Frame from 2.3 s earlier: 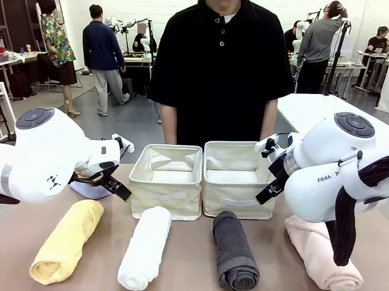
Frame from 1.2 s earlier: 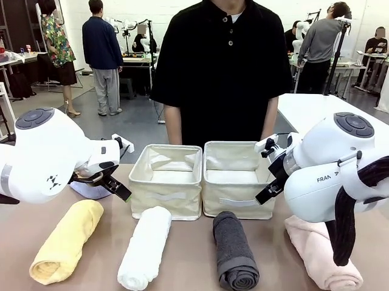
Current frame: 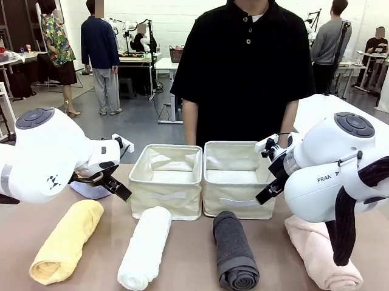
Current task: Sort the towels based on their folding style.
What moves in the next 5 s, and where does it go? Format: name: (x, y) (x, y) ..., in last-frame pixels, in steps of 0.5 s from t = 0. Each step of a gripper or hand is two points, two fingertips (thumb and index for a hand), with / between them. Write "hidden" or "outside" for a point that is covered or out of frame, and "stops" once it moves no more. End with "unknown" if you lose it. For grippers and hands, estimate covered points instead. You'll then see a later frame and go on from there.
hand on the left: outside outside outside outside outside outside outside outside (192, 144)/(186, 150) (168, 124)/(162, 135) (117, 198)/(87, 205)
robot's left gripper: (128, 199)/(109, 186) (128, 199)/(109, 186) (115, 156)/(92, 142) (86, 125)/(58, 110) (94, 134)/(69, 119) (76, 119)/(58, 104) (74, 123)/(66, 110) (2, 96)/(30, 90) outside/(3, 84) outside outside
robot's right gripper: (279, 188)/(259, 202) (279, 188)/(259, 202) (304, 118)/(277, 135) (318, 92)/(287, 111) (315, 98)/(285, 116) (315, 97)/(285, 115) (305, 90)/(281, 108) (388, 78)/outside outside outside outside

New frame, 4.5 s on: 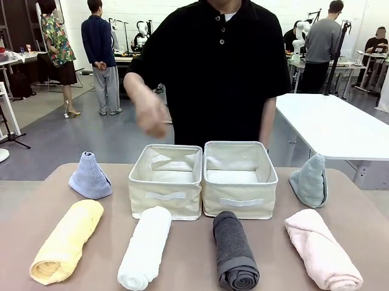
yellow rolled towel: (67, 242) (67, 242) (93, 216) (159, 152) (213, 144) (233, 162) (233, 168) stops
hand on the left: (168, 124)/(162, 135) (117, 198)/(87, 205) (107, 215)/(70, 223) (158, 148)/(142, 164) (213, 140)/(219, 154) (237, 159)/(251, 169) (230, 149)/(243, 155) (224, 135)/(235, 136) outside outside outside
robot's left gripper: outside outside outside outside outside outside outside (5, 92)/(21, 77) (57, 121)/(81, 102) (66, 144)/(89, 128) (67, 142)/(90, 126)

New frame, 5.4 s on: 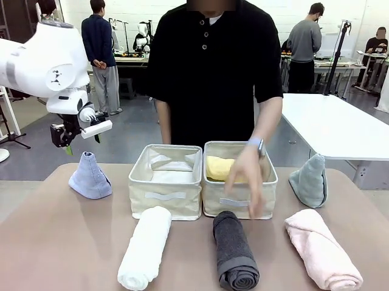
dark grey rolled towel: (235, 251) (240, 233) (244, 184) (238, 160) (238, 176) (238, 182) stops
white rolled towel: (145, 248) (145, 248) (145, 248) (145, 248) (145, 248) (145, 248) (145, 248) (145, 246) (145, 240) (145, 235) (170, 199)
blue triangle-folded towel: (90, 178) (90, 178) (90, 178) (87, 177) (78, 174) (63, 150) (54, 133) (47, 133) (34, 137) (21, 140) (19, 141)
hand on the left: outside outside outside outside outside outside outside (189, 152)/(179, 159) (180, 179)/(158, 187) (171, 207)/(138, 216) (183, 187)/(153, 205)
hand on the right: (227, 193)/(252, 217) (222, 222)/(262, 239) (233, 176)/(259, 189) (237, 151)/(243, 163) (244, 149)/(248, 160) outside outside outside outside outside outside
robot's left gripper: (70, 153)/(97, 142) (76, 158)/(102, 150) (86, 168)/(96, 165) (88, 164)/(89, 164) (83, 165)/(87, 164) (66, 129)/(69, 128) (47, 110)/(50, 108) (56, 100)/(59, 98) (37, 110)/(41, 108) outside (7, 119)/(12, 117)

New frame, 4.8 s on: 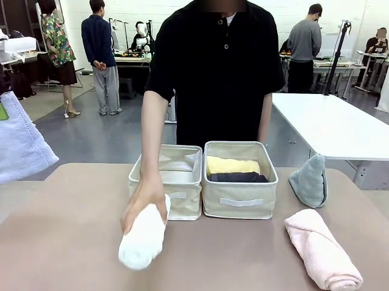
white rolled towel: (145, 232) (208, 149) (242, 155) (240, 167) (239, 181) (237, 191) stops
blue triangle-folded towel: (13, 142) (28, 140) (82, 111) (145, 120) (162, 125) (162, 129) (175, 145) (175, 152) (176, 163) (177, 173) (180, 180)
hand on the left: (166, 223)/(125, 233) (208, 132)/(194, 163) (240, 145)/(255, 153) (243, 155)/(255, 164) (246, 171)/(255, 183) (237, 179)/(246, 189) (243, 174)/(252, 184) (230, 143)/(239, 145) outside outside outside
robot's left gripper: (5, 119)/(10, 117) (20, 117)/(25, 115) (80, 88)/(84, 86) (146, 96)/(148, 95) (167, 103)/(169, 101) (167, 105)/(169, 103) (182, 124)/(183, 122) (183, 132)/(184, 130) (180, 150)/(181, 148) (182, 164)/(182, 163) (185, 179)/(186, 173)

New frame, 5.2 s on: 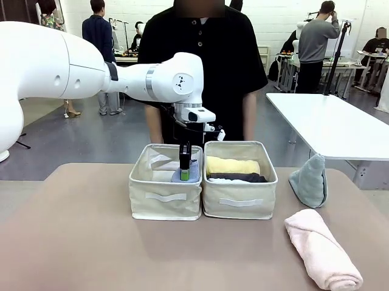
pink rolled towel: (322, 250) (322, 250) (322, 250) (322, 250) (322, 250) (322, 250) (322, 250) (322, 246) (322, 238) (322, 230) (274, 162)
hand on the right: outside outside outside outside outside (241, 113)/(238, 119) (267, 156)/(280, 166) (288, 192)/(315, 206) (293, 203)/(326, 218) (298, 214)/(337, 230) (266, 144)/(277, 154)
robot's left gripper: (185, 180)/(186, 171) (183, 180)/(185, 172) (183, 179)/(185, 169) (146, 147)/(158, 140) (61, 140)/(83, 131) (61, 140)/(83, 131) (50, 127)/(73, 117) (7, 102)/(32, 92) outside/(12, 87) outside/(18, 88) outside/(17, 88)
robot's right gripper: outside outside outside outside outside outside outside outside outside (364, 132)/(380, 152) outside

